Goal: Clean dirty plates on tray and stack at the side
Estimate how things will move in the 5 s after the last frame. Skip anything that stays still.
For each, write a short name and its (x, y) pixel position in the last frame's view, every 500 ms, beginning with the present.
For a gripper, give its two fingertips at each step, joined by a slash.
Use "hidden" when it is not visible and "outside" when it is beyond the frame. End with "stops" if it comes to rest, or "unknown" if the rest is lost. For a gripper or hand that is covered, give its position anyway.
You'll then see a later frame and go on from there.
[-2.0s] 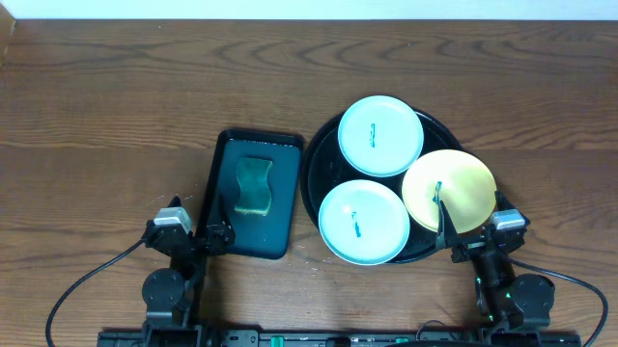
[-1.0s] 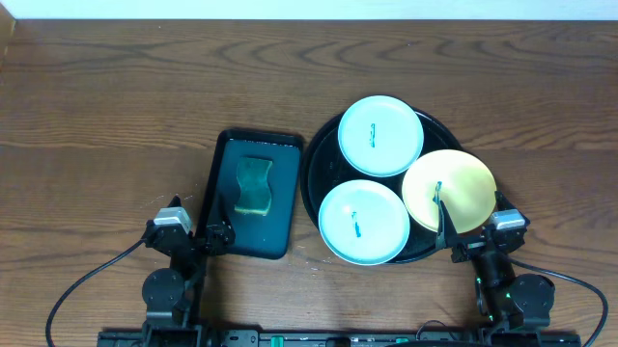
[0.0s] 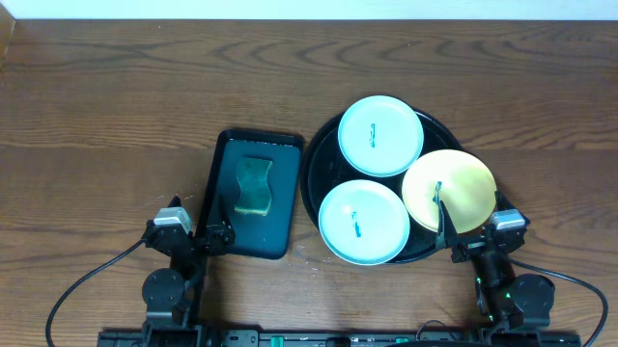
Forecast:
robot's left gripper: (179, 199)/(219, 196) (179, 199)/(219, 196) (179, 199)/(219, 195) (192, 195)/(231, 197) (188, 178)/(229, 175) (210, 179)/(247, 170) (239, 189)/(260, 186) (254, 199)/(255, 199) (240, 174)/(265, 169) (250, 173)/(254, 172) (232, 182)/(262, 177)
robot's right gripper: (442, 202)/(494, 193) (442, 202)/(494, 193) (442, 202)/(494, 193) (430, 206)/(480, 189) (428, 198)/(475, 178) (418, 169)/(459, 165) (416, 172)/(451, 171) (417, 172)/(451, 170) stops

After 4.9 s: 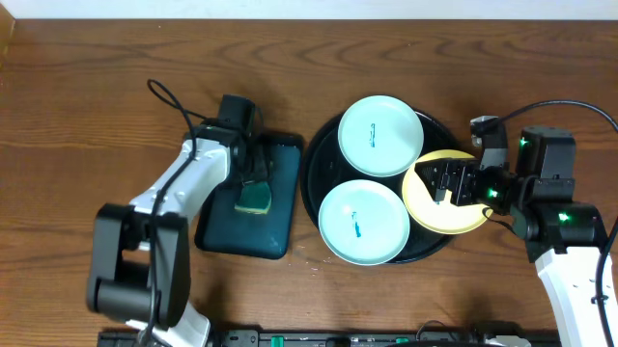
green sponge: (254, 187) (254, 187) (254, 188) (254, 187) (254, 186) (253, 174) (251, 166) (253, 171) (257, 171) (275, 174) (308, 179)
light blue plate: (364, 222) (364, 222) (364, 222) (364, 222) (364, 222) (364, 222) (363, 221) (359, 218) (357, 212) (360, 205) (362, 200)
light blue plate: (380, 136) (380, 136) (380, 136) (380, 136) (380, 136) (380, 136) (380, 136) (380, 136) (382, 135) (389, 128) (393, 123)
robot's left gripper: (235, 178)/(265, 173) (235, 182)/(261, 178) (251, 184)/(253, 184) (237, 172)/(257, 169) (249, 189)/(262, 188) (251, 184)/(253, 184) (250, 164)/(252, 164) (251, 169)/(254, 168) (251, 169)/(254, 169) (272, 168)/(274, 168) (308, 169)/(311, 169)
robot's right gripper: (417, 166)/(451, 165) (417, 174)/(450, 174) (418, 178)/(449, 178) (421, 177)/(453, 178) (420, 177)/(454, 178) (426, 188)/(457, 189) (400, 215)/(416, 215) (398, 217)/(399, 217) (392, 215)/(395, 216) (401, 200)/(401, 200) (404, 197)/(404, 197)

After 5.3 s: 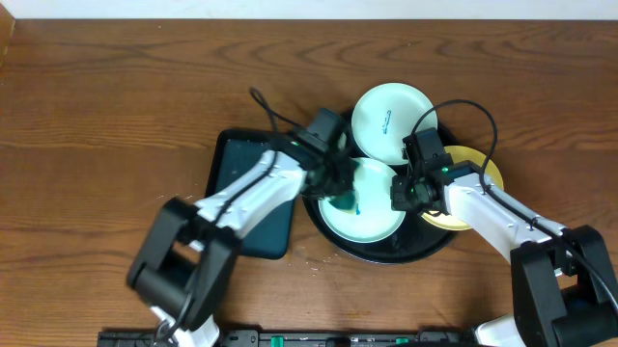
green sponge: (342, 185) (352, 191) (354, 191) (354, 191) (368, 191) (349, 195) (340, 194) (353, 187) (365, 185) (365, 186) (357, 190)
light blue plate: (394, 123) (395, 123) (396, 124) (397, 124) (399, 123) (400, 125) (403, 126) (407, 125) stops
robot's left gripper: (347, 187)/(350, 187) (358, 195)/(360, 195) (325, 190)/(327, 189) (358, 192)/(361, 192) (374, 194)/(377, 193) (356, 206)/(358, 206) (328, 195)/(331, 195) (365, 184)/(368, 184) (352, 189)/(354, 189) (322, 186)/(324, 186) (379, 195)/(384, 195)

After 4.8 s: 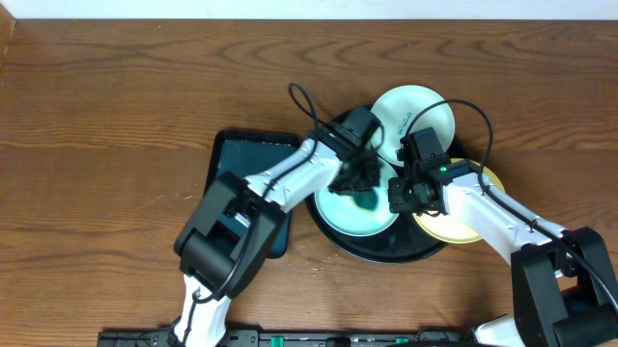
green sponge: (365, 186) (346, 195) (315, 184) (272, 182) (263, 211) stops
light blue plate: (357, 195) (357, 201) (355, 203) (361, 198) (369, 182) (373, 164) (379, 154) (380, 154) (380, 154) (391, 176) (450, 151)
light blue plate: (412, 125) (405, 124) (404, 125) stops
robot's left gripper: (369, 187)/(373, 187) (359, 202)/(361, 202) (307, 188)/(310, 189) (243, 152)/(252, 150) (240, 184)/(258, 179) (227, 173)/(264, 165) stops
robot's right gripper: (401, 200)/(401, 200) (401, 200)/(401, 200) (396, 201)/(396, 201) (403, 195)/(403, 195) (420, 169)/(420, 169) (410, 145)/(410, 145) (403, 140)/(403, 140) (403, 140)/(403, 140) (403, 140)/(403, 140) (412, 150)/(412, 150) (482, 149)/(482, 149)

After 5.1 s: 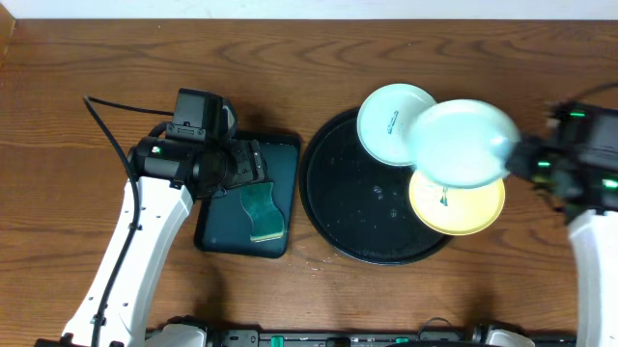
light blue plate: (463, 144) (564, 176) (558, 186) stops
yellow plate: (457, 193) (457, 193) (457, 193) (457, 193) (456, 192) (453, 190) (453, 190) (451, 189) (428, 194) (402, 200) (375, 206)
robot's right gripper: (515, 150)/(515, 150) (609, 200)/(609, 200) (591, 170)/(603, 187) (508, 182)/(528, 193) (500, 200)/(500, 200) (484, 201)/(484, 201) (500, 176)/(518, 182) (493, 199)/(494, 200) (484, 192)/(484, 192) (421, 199)/(421, 199) (408, 167)/(428, 166)

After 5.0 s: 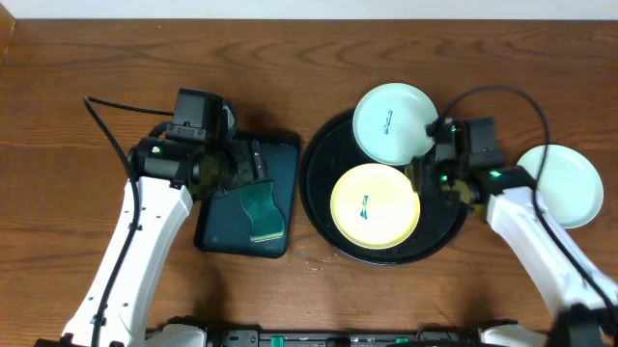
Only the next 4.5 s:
green sponge: (263, 211) (263, 211) (263, 210) (263, 210) (264, 205) (266, 194) (280, 185) (338, 188) (370, 198) (356, 197)
robot's left gripper: (227, 174)/(265, 165) (229, 183)/(258, 174) (259, 210)/(264, 208) (247, 198)/(269, 193) (254, 215)/(270, 212) (260, 208)/(262, 208) (278, 177)/(280, 176) (341, 191)/(343, 191) (371, 206)/(373, 206) (348, 205)/(351, 205)
robot's right gripper: (408, 167)/(428, 166) (416, 180)/(436, 179) (416, 180)/(436, 179) (416, 180)/(435, 179) (416, 179)/(435, 179) (417, 180)/(435, 179) (418, 188)/(433, 189) (416, 205)/(420, 205) (414, 206)/(414, 206) (414, 206)/(414, 206)

